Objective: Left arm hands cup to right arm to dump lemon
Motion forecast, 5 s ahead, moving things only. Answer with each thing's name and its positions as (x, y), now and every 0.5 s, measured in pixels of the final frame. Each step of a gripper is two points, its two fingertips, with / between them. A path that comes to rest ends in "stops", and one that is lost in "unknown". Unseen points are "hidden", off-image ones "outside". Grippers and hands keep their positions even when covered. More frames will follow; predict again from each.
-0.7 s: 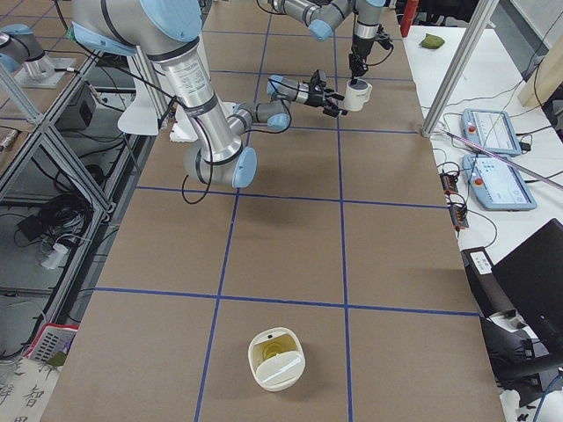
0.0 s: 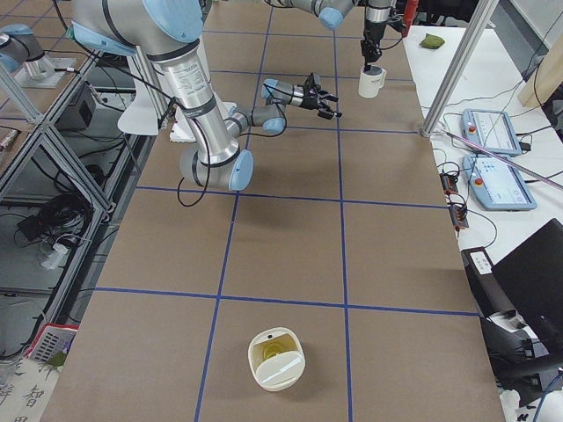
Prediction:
white mug: (371, 82) (353, 68) (336, 54) (321, 44) (315, 45) (310, 46) stops
robot's left gripper: (372, 64)/(372, 64) (359, 50)/(359, 50) (334, 41)/(334, 41) (318, 36)/(318, 37) (311, 37)/(311, 37) (310, 38)/(310, 38) (312, 35)/(311, 38) (319, 19)/(319, 26) (327, 4)/(325, 12) outside/(329, 4) outside/(328, 2)
robot's right gripper: (341, 103)/(345, 117) (354, 115)/(359, 131) (370, 143)/(377, 160) (365, 178)/(374, 200) (358, 192)/(368, 215) (356, 191)/(366, 214) (354, 190)/(363, 213) (347, 182)/(353, 205) (330, 206)/(340, 230) (301, 241)/(311, 268) (287, 242)/(293, 271)

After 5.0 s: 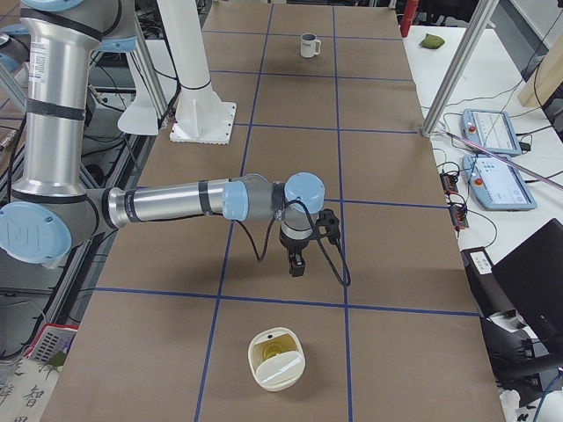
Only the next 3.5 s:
robot's left gripper: outside/(328, 2) outside/(330, 1) outside/(328, 2) outside/(316, 3) stops
robot's right gripper: (287, 243)/(293, 271) (288, 241)/(293, 270) (297, 239)/(303, 267) (305, 242)/(311, 272) (304, 246)/(309, 275) (304, 250)/(309, 280) (304, 254)/(309, 284) (304, 255)/(309, 285)

